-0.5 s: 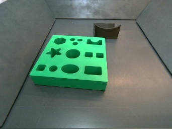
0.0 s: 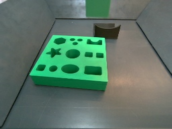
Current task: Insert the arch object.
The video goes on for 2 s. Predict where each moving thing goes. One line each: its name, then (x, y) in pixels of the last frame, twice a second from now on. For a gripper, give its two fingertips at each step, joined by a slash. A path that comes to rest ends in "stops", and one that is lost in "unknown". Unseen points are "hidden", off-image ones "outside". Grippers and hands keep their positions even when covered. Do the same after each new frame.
green arch block: (98, 3) (99, 11) (96, 20) (94, 30) (92, 37)
robot gripper: outside (89, 9)/(110, 9) (87, 18)/(107, 19) (85, 28)/(104, 28) (83, 35)/(101, 36)

